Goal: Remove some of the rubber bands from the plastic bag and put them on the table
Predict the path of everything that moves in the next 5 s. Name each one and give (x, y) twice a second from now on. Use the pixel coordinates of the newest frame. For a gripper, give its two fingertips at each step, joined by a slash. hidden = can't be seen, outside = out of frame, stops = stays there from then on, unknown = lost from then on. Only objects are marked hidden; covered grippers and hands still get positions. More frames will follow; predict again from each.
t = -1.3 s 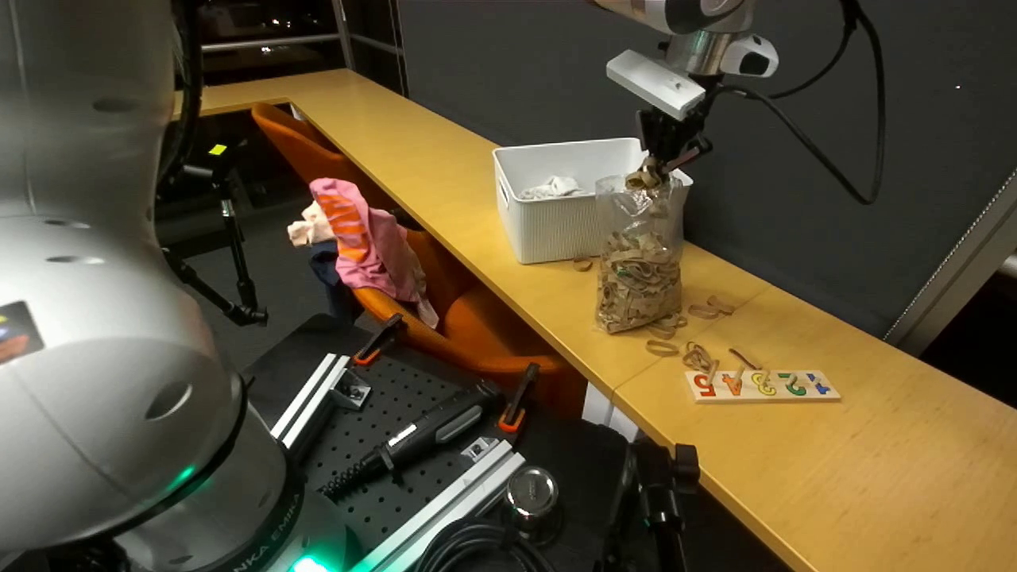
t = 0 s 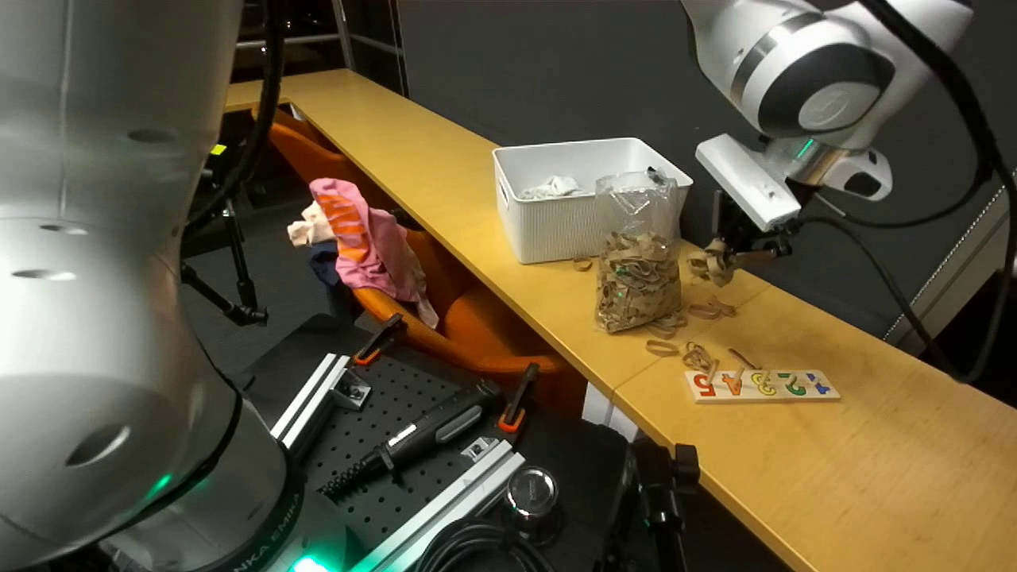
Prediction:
bunch of tan rubber bands: (712, 264) (712, 305) (702, 339) stops
clear plastic bag of rubber bands: (639, 257) (639, 257) (639, 257) (639, 257) (639, 257) (639, 257) (638, 257) (637, 257) (635, 255) (632, 240) (637, 230)
gripper: (721, 266)/(718, 262) (723, 312)/(718, 304) (735, 316)/(714, 284) (744, 270)/(714, 233) (722, 216)/(687, 185) (688, 205)/(652, 178) (686, 216)/(651, 191) (666, 223)/(648, 210) (651, 206)/(651, 206) (654, 189)/(654, 189) (658, 172)/(657, 172)

